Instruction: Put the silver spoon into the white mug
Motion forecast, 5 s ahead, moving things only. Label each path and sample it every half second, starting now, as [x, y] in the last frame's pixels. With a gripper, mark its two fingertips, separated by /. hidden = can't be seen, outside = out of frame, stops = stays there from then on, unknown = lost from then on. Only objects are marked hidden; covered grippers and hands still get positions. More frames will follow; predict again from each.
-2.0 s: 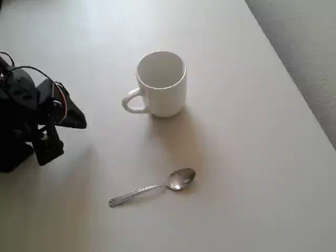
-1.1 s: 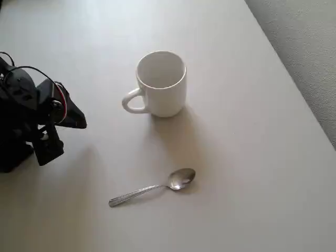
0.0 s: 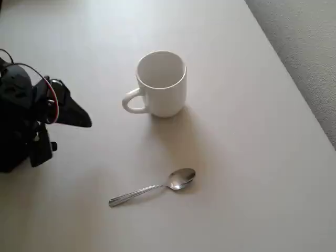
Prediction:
silver spoon: [156, 187] [156, 187] [156, 187] [156, 187] [140, 181] [141, 181] [136, 177] [133, 169] [135, 163] [154, 161] [169, 153]
gripper: [93, 126]/[93, 126] [117, 139]/[131, 140] [129, 181]/[145, 192] [134, 197]/[149, 211] [133, 198]/[135, 200] [134, 198]/[134, 199] [130, 191]/[130, 192] [132, 179]/[133, 179] [131, 170]/[131, 170] [131, 177]/[131, 177] [129, 186]/[131, 187]

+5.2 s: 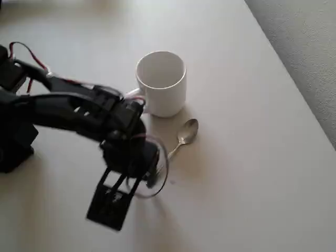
silver spoon: [175, 150] [175, 150] [175, 150] [163, 149] [162, 146] [163, 134] [157, 104] [153, 87] [155, 92] [156, 90] [154, 70]
gripper: [137, 178]/[152, 184] [161, 151]/[182, 155] [164, 148]/[184, 152] [165, 151]/[169, 152] [170, 151]/[171, 151] [173, 142]/[173, 142] [163, 97]/[163, 97] [157, 89]/[157, 89] [157, 90]/[157, 90] [157, 86]/[157, 86] [151, 52]/[151, 52]

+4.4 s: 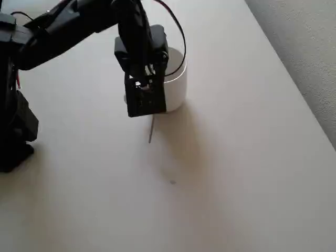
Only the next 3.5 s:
silver spoon: [156, 94] [154, 74] [152, 60] [150, 72] [149, 76] stops
gripper: [157, 89]/[157, 89] [153, 57]/[153, 57] [151, 53]/[151, 53] [153, 74]/[153, 74] [154, 78]/[166, 75] [154, 72]/[180, 63] [154, 67]/[180, 55] unknown

